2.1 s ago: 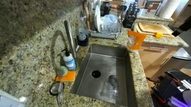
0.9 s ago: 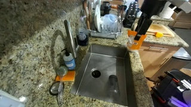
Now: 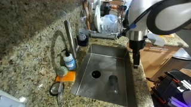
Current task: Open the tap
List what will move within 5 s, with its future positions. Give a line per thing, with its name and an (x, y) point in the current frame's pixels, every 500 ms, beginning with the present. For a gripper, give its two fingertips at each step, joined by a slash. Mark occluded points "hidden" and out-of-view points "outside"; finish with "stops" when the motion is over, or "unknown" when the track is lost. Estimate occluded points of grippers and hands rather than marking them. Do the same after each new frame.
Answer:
gripper: (134, 59)/(135, 67) (135, 59)/(137, 69) (129, 59)/(135, 70) (126, 42)/(133, 53) (125, 39)/(133, 51) (109, 38)/(117, 46) (106, 37)/(114, 46) (97, 39)/(105, 47) (91, 43)/(100, 51) (85, 39)/(93, 47) (83, 41)/(90, 49)

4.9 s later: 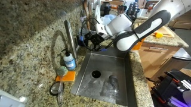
gripper: (83, 41)/(90, 49) (75, 37)/(82, 47) (75, 35)/(82, 45) (77, 33)/(82, 43) (75, 35)/(80, 46) (73, 37)/(78, 47) (73, 35)/(77, 45) (73, 34)/(77, 44) (72, 37)/(76, 47) (70, 37)/(75, 47) (70, 38)/(75, 47)

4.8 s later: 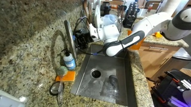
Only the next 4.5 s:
gripper: (70, 37)/(75, 47) (73, 34)/(78, 42) (75, 21)/(80, 30) (72, 31)/(77, 40) (73, 32)/(78, 41) (70, 28)/(76, 38) (68, 26)/(75, 37) (66, 26)/(72, 37) (71, 28)/(77, 38) (71, 28)/(77, 38)

